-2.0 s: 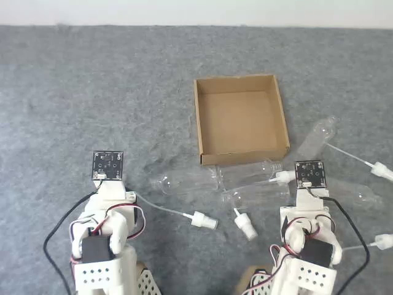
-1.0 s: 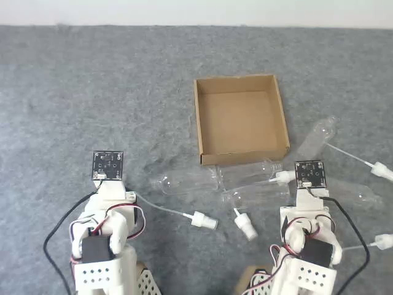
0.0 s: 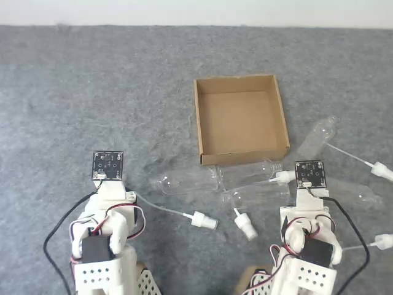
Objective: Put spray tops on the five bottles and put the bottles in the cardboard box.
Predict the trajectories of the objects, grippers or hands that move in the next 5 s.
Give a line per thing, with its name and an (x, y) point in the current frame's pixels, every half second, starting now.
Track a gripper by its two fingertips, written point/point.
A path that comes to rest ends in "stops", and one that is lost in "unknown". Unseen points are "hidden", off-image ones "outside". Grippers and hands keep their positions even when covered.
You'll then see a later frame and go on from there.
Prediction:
white spray top with tube: (370, 166) (370, 166) (370, 166) (370, 166) (370, 166) (370, 166) (370, 166) (371, 154) (382, 128) hidden (180, 129)
right gripper: (297, 202)/(305, 202) (309, 195)/(318, 196) (328, 178)/(338, 181) (348, 160)/(357, 166) (366, 159)/(378, 170) (376, 159)/(388, 174) (381, 160)/(389, 176) (383, 145)/(390, 156) outside (226, 92)/(238, 90) (166, 111)/(178, 106)

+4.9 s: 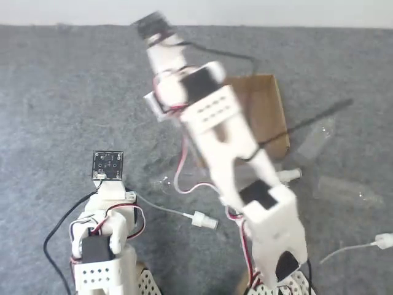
white spray top with tube: (183, 126) (167, 143) (181, 141) (181, 141) (182, 141) stops
right gripper: (168, 108)/(181, 102) (155, 127)/(167, 121) (168, 135)/(181, 128) (230, 116)/(244, 112) (292, 97)/(307, 97) (358, 161)/(370, 171) (382, 215)/(391, 231) (384, 229)/(392, 246) (385, 226)/(391, 241) (384, 215)/(391, 227) (362, 166)/(373, 173)

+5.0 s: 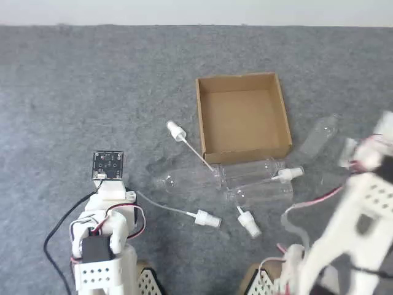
right gripper: (362, 166)/(373, 173) (248, 147)/(259, 145) (174, 141)/(185, 133) (166, 148)/(178, 138) (183, 134)/(198, 125) (278, 130)/(292, 124) (329, 168)/(344, 164) (325, 198)/(342, 192) (322, 203)/(339, 196) stops

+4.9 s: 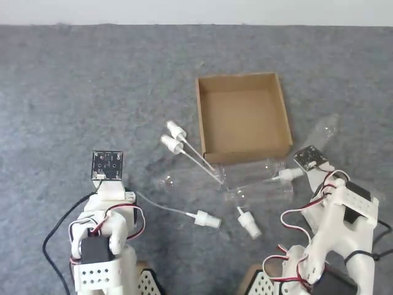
white spray top with tube: (183, 154) (183, 154) (183, 154) (183, 154) (183, 154) (183, 154) (183, 154) (183, 154) (181, 157) (177, 161) (170, 164)
clear plastic bottle: (351, 189) (351, 189) (351, 189) (351, 189) (357, 187) (368, 185) (370, 184) stops
left gripper: (115, 195)/(123, 195) (115, 195)/(123, 195) (115, 195)/(123, 195) (115, 195)/(123, 195) (115, 195)/(123, 196) (118, 184)/(128, 186) (127, 158)/(138, 160) (139, 146)/(155, 144) (149, 152)/(168, 147) (152, 154)/(168, 149) (151, 149)/(167, 147)
right gripper: (321, 204)/(337, 194) (326, 193)/(347, 192) (331, 182)/(356, 189) (334, 174)/(363, 187) (341, 172)/(370, 183) (352, 176)/(380, 177) (356, 184)/(382, 174) (359, 189)/(383, 172) stops

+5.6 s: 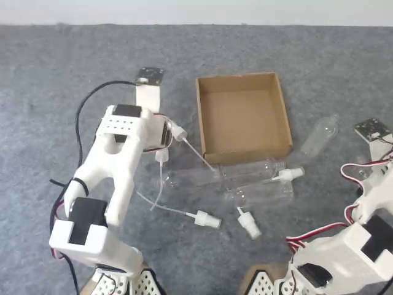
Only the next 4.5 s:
white spray top with tube: (160, 166) (160, 166) (144, 165) (136, 168) (132, 169) (133, 165) (133, 165) (133, 169) (131, 160) (119, 133)
clear plastic bottle: (373, 183) (373, 183) (373, 183) (373, 183) (373, 183) (371, 182) (368, 181) (363, 177) (356, 158) hidden
left gripper: (146, 141)/(166, 143) (146, 144)/(170, 149) (140, 148)/(160, 153) (132, 139)/(153, 146) (133, 148)/(150, 155) (132, 144)/(147, 150) (130, 143)/(143, 148) (128, 147)/(142, 152) (126, 136)/(140, 140) (112, 104)/(130, 105)
right gripper: (360, 191)/(386, 175) (360, 191)/(386, 175) (360, 191)/(386, 175) (360, 191)/(386, 175) (360, 191)/(386, 175) (355, 187)/(381, 172) (349, 183)/(374, 169) (345, 179)/(369, 168) (341, 157)/(364, 147) (278, 130)/(300, 117)

